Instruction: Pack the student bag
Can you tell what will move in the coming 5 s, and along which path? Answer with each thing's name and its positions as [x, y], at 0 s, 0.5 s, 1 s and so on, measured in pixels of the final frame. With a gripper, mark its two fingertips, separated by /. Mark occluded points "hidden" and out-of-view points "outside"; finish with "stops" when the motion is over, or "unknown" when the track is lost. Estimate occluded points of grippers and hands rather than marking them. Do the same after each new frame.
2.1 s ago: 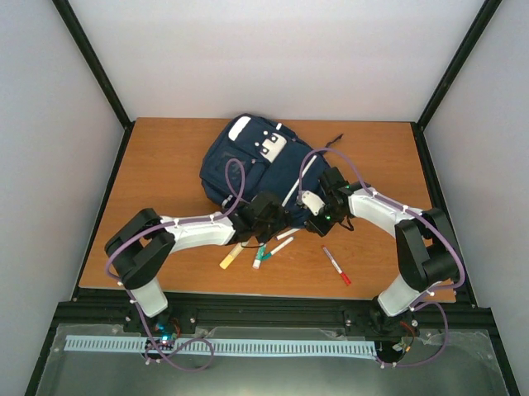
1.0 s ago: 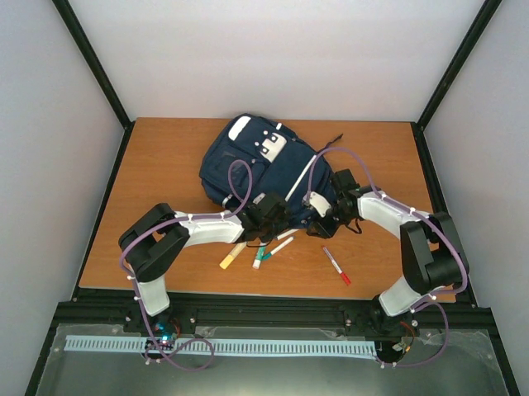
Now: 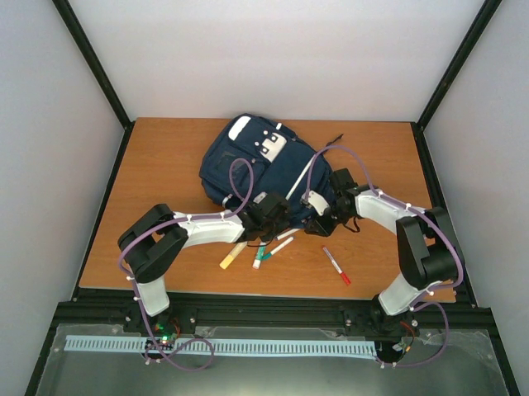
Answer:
robot's left gripper: [284, 224]/[284, 224] [285, 223]/[285, 223] [281, 222]/[281, 222] [277, 222]/[277, 222] [272, 228]/[272, 228] stops
robot's right gripper: [306, 231]/[309, 228] [310, 228]/[310, 228] [316, 224]/[317, 224] [320, 217]/[321, 215] [316, 216]/[328, 206] [309, 198]/[309, 197] [313, 200]/[317, 196] [318, 217]/[327, 209] [311, 207]/[322, 199] [310, 198]/[322, 189] [312, 212]/[323, 202]

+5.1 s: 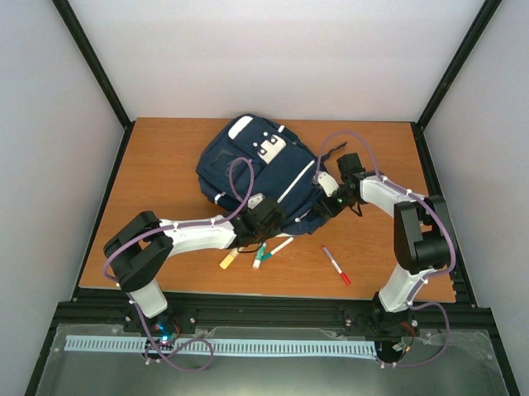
navy blue backpack: [262, 173] [264, 174] [264, 174] [264, 173] [264, 173] [264, 173] [264, 173] [265, 173] [266, 173] [270, 172] [276, 171]
white marker with purple cap: [285, 235] [285, 235] [285, 235] [285, 235] [285, 235] [285, 235] [285, 235] [285, 235] [285, 235] [280, 233] [267, 227]
robot's left gripper: [273, 226]/[273, 226] [273, 226]/[273, 226] [272, 226]/[272, 226] [278, 223]/[278, 223] [280, 223]/[280, 223] [279, 223]/[279, 223] [279, 223]/[279, 223] [277, 222]/[277, 222] [276, 221]/[276, 221] [270, 214]/[270, 214] [253, 200]/[260, 198]
robot's right gripper: [314, 214]/[326, 205] [322, 226]/[331, 217] [324, 221]/[333, 210] [299, 233]/[307, 221] [305, 226]/[313, 218] [310, 222]/[313, 218] [311, 223]/[312, 222] [323, 216]/[323, 216] [341, 205]/[341, 205] [342, 209]/[343, 208] [314, 228]/[314, 228]

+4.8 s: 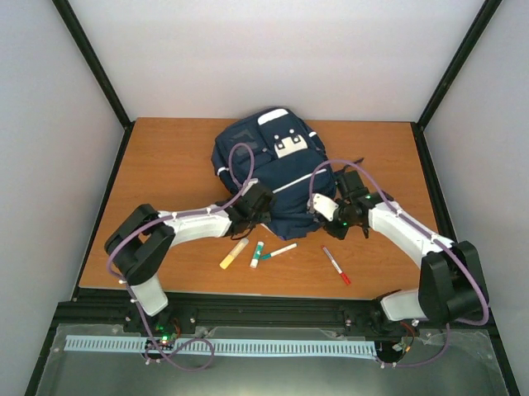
robot's left gripper: [260, 208]/[260, 208] [246, 193]/[266, 184] [273, 220]/[289, 208] [278, 220]/[290, 210] [280, 215]/[283, 213] [279, 215]/[280, 214] [277, 216]/[278, 215] [277, 216]/[278, 216] [270, 219]/[277, 215] [249, 193]/[278, 188] [222, 222]/[252, 226]
robot's right gripper: [323, 226]/[323, 226] [304, 216]/[305, 216] [302, 215]/[302, 215] [305, 227]/[306, 226] [315, 222]/[315, 222] [338, 207]/[338, 206] [344, 186]/[345, 186] [342, 177]/[342, 176] [344, 176]/[355, 169] [335, 180]/[356, 161] [325, 213]/[335, 190]

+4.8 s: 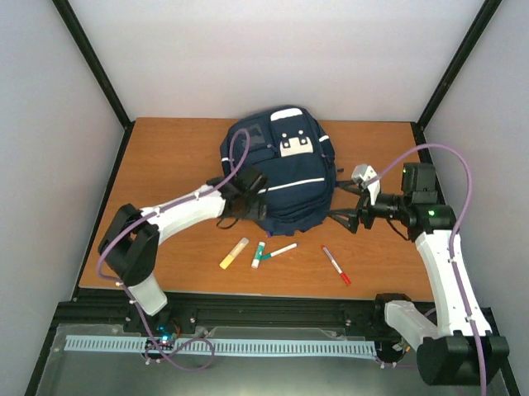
yellow highlighter: [234, 253] [234, 253] [234, 253] [234, 253] [234, 253] [234, 253] [233, 254] [239, 245] [251, 227] [276, 204] [278, 191]
robot's left gripper: [231, 211]/[261, 213] [209, 212]/[240, 217] [190, 213]/[221, 218] [219, 228]/[238, 231] [226, 244]/[243, 249] [230, 247]/[241, 251] [233, 250]/[239, 252] [234, 242]/[241, 244] [248, 223]/[254, 222] [277, 201]/[282, 199] [284, 183]/[287, 179]
robot's right gripper: [327, 211]/[340, 186] [324, 217]/[336, 200] [335, 206]/[352, 181] [324, 214]/[330, 198] [313, 211]/[318, 199] [310, 207]/[317, 195] [308, 202]/[313, 186] [296, 205]/[296, 192] [293, 185]/[294, 184] [288, 163]/[289, 162] [287, 163]/[287, 163]

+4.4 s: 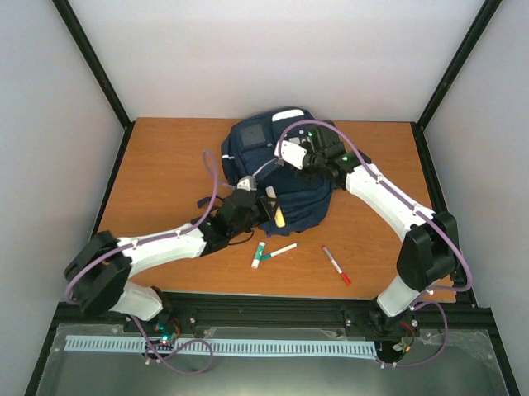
yellow highlighter: [275, 206] [278, 193] [281, 180] [283, 169] [287, 167] hidden [292, 173] hidden hidden hidden hidden
robot's left gripper: [273, 204]/[278, 202] [284, 185]/[288, 181] [282, 175]/[284, 170] [283, 176]/[289, 163] [265, 199]/[279, 188] [242, 227]/[260, 226] [248, 238]/[261, 239] [253, 234]/[261, 235] [257, 233]/[260, 233] [233, 254]/[236, 255] [218, 266]/[232, 268]

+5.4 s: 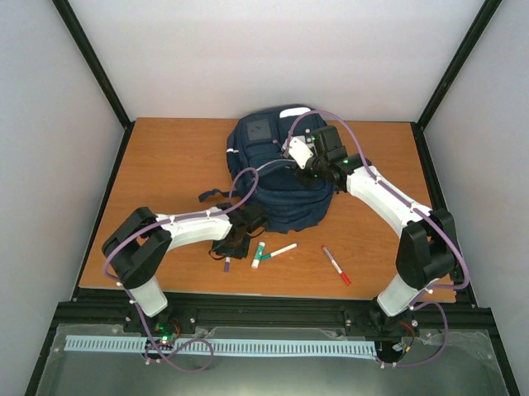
white marker with purple cap: [229, 255] [229, 255] [275, 217] [283, 197] [291, 178] stops
robot's left gripper: [226, 252]/[234, 253] [229, 251]/[231, 252] [275, 216]/[277, 216] [294, 193]/[295, 192] [288, 176]/[289, 174] [287, 175]/[289, 165] [287, 179]/[289, 166] [279, 191]/[289, 179] [260, 230]/[277, 230] [244, 247]/[261, 251] [245, 251]/[261, 256]

